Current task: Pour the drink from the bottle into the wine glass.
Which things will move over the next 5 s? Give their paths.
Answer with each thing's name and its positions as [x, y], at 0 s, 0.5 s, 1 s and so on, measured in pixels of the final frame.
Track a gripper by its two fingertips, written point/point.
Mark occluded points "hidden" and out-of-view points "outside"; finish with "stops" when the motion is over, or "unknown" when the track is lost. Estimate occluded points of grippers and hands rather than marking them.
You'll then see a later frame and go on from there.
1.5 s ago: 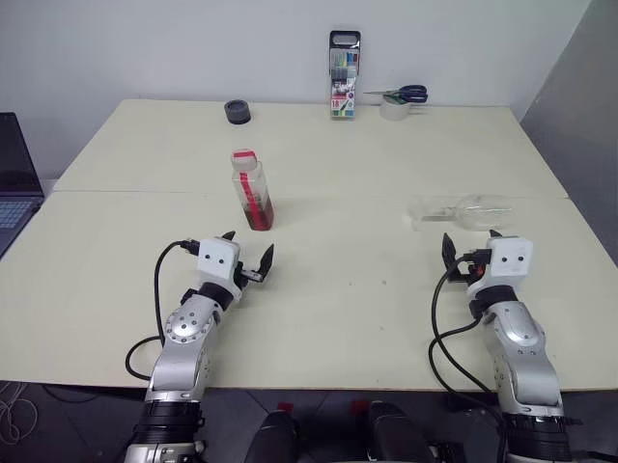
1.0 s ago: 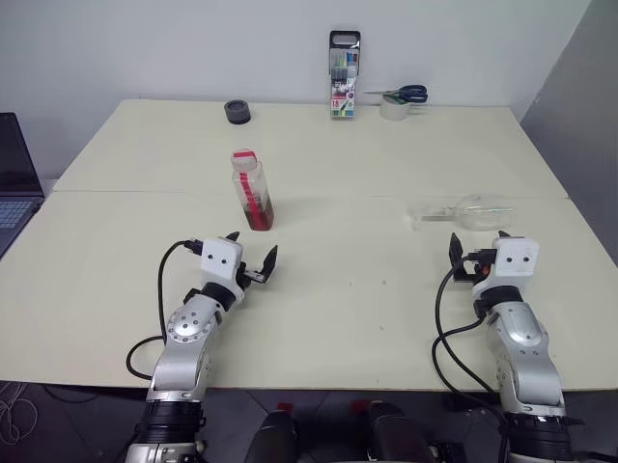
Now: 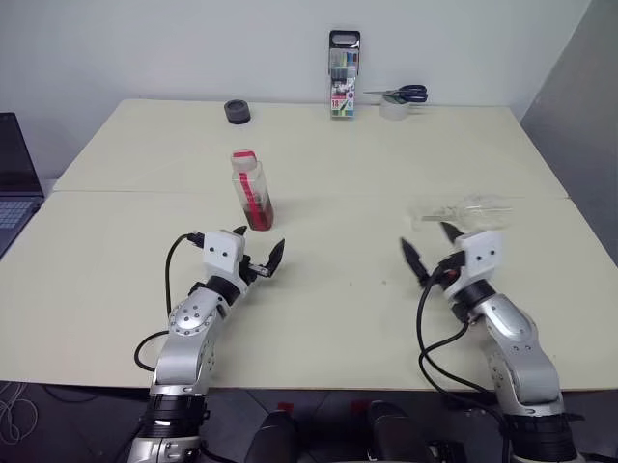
clear bottle with brown drink: [254, 194] [254, 194] [254, 194] [254, 194] [254, 194] [254, 194] [257, 194] [320, 208] [347, 224] [362, 242] [361, 242]
bottle cap with red stripe: [244, 159] [244, 159] [244, 159] [244, 159] [244, 159] [244, 159] [251, 159] [315, 173] [347, 188] [366, 207] [366, 207]
left gripper: [247, 225]/[285, 238] [239, 212]/[279, 220] [232, 200]/[273, 203] [234, 181]/[276, 183] [236, 172]/[279, 174] [238, 170]/[282, 172] [243, 169]/[271, 169] [325, 177]/[344, 189] [363, 199]/[373, 218] [385, 226]/[388, 249] [384, 226]/[387, 249]
right gripper: [401, 237]/[440, 222] [374, 250]/[407, 225] [348, 262]/[375, 228] [344, 258]/[370, 222] [341, 259]/[366, 221] [339, 262]/[362, 224] [340, 262]/[363, 224] [369, 254]/[397, 217] [356, 234]/[391, 200] [341, 217]/[378, 185] [342, 209]/[363, 193]

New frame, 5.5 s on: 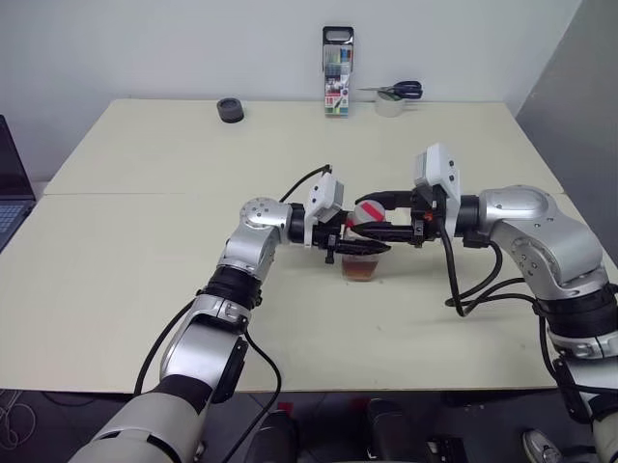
clear bottle with brown drink: [363, 244] [360, 239] [362, 242] [363, 245] [363, 246] [360, 236] stops
bottle cap with red stripe: [369, 213] [365, 205] [368, 209] [371, 213] [372, 215] [368, 203] [367, 201] [364, 204] stops
left gripper: [386, 226]/[391, 248] [381, 219]/[385, 240] [384, 222]/[388, 244] [386, 226]/[390, 248] [387, 228]/[390, 250] [382, 216]/[385, 237] stops
right gripper: [351, 229]/[355, 202] [350, 212]/[380, 184] [350, 217]/[373, 190] [350, 222]/[365, 195] [348, 224]/[357, 199] [346, 208]/[383, 186] [347, 200]/[380, 186] [345, 206]/[367, 190] [334, 224]/[358, 188] [338, 212]/[369, 177] [343, 205]/[378, 172]

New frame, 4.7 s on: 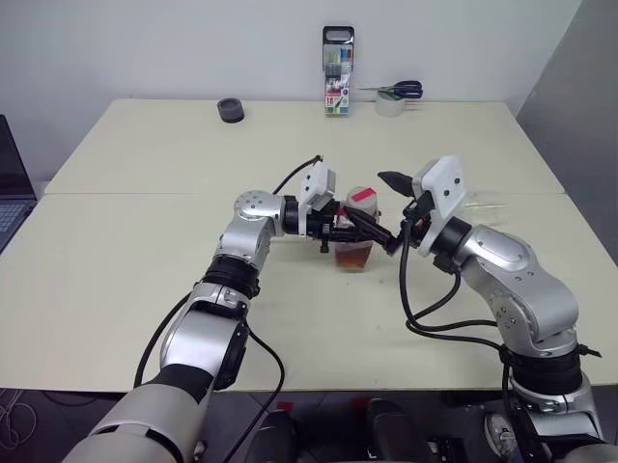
right gripper: [343, 206]/[378, 174] [343, 204]/[379, 171] [344, 202]/[380, 169] [349, 206]/[385, 172] [352, 213]/[388, 178] [348, 212]/[385, 180] [342, 204]/[375, 182] [341, 210]/[362, 186] [342, 214]/[364, 177] [345, 207]/[374, 168] [343, 213]/[373, 174]

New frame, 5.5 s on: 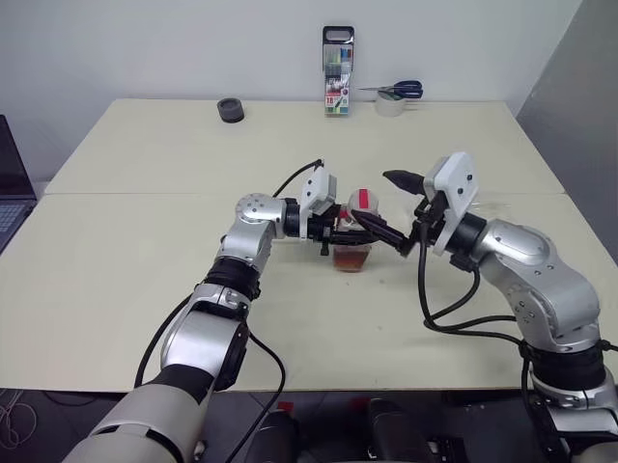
right gripper: [351, 210]/[382, 174] [356, 222]/[386, 183] [345, 217]/[376, 177] [345, 210]/[379, 173] [352, 209]/[386, 174] [358, 211]/[391, 175] [360, 212]/[393, 175] [360, 215]/[393, 177] [361, 223]/[392, 185] [361, 231]/[390, 192] [361, 225]/[390, 184]

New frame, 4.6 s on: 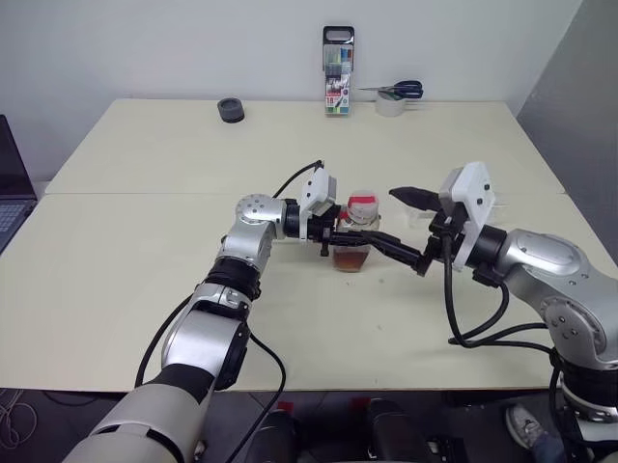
clear bottle with brown drink: [355, 234] [358, 235] [359, 236] [359, 236] [358, 236] [340, 230] [322, 221] [273, 187] [231, 193] [206, 196] [206, 197]
bottle cap with red stripe: [363, 205] [366, 205] [367, 205] [367, 205] [365, 204] [402, 243] [440, 283] [440, 283] hidden hidden hidden
left gripper: [380, 216]/[382, 237] [381, 217]/[385, 238] [382, 218]/[386, 239] [382, 218]/[386, 239] [382, 218]/[385, 240] [361, 209]/[367, 230] [339, 197]/[349, 215] [275, 162]/[296, 171] [223, 166]/[249, 171] [189, 170]/[223, 173] [189, 180]/[231, 184]
right gripper: [361, 231]/[388, 192] [361, 223]/[390, 182] [351, 219]/[377, 183] [349, 213]/[367, 189] [348, 211]/[363, 188] [381, 245]/[404, 229] [409, 282]/[448, 271] [392, 274]/[421, 243] [324, 259]/[350, 225] [281, 250]/[306, 214] [278, 252]/[302, 215]

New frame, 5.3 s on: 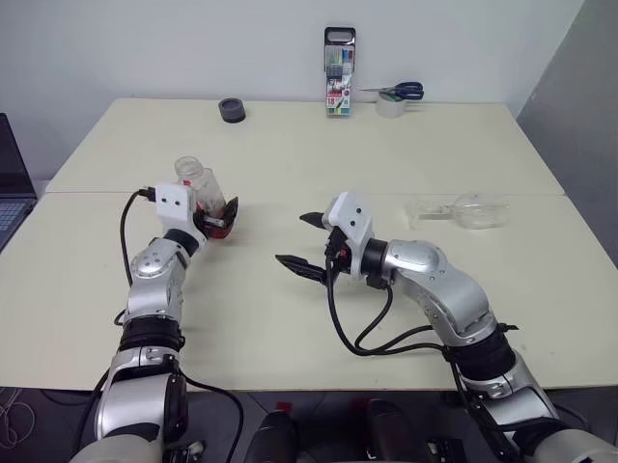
clear bottle with brown drink: [204, 198] [204, 198] [204, 198] [204, 199] [201, 200] [196, 202] [196, 202] [198, 203] [189, 208] stops
clear wine glass: [458, 210] [458, 210] [458, 210] [458, 210] [456, 209] [451, 207] [451, 206] [428, 184] [381, 195] [354, 196] [341, 198]
left gripper: [194, 193]/[238, 197] [188, 224]/[231, 227] [236, 232]/[267, 248] [297, 232]/[315, 266] [323, 235]/[333, 276] [323, 235]/[329, 276] [323, 234]/[329, 275] [314, 241]/[323, 280] [288, 244]/[305, 280] [272, 236]/[294, 268] [268, 225]/[293, 257]
right gripper: [275, 256]/[299, 217] [295, 271]/[320, 237] [346, 247]/[366, 239] [398, 212]/[413, 236] [425, 196]/[434, 233] [428, 189]/[436, 226] [431, 198]/[434, 211] [400, 201]/[407, 199] [366, 210]/[372, 209] [338, 216]/[351, 211] [321, 225]/[344, 214]

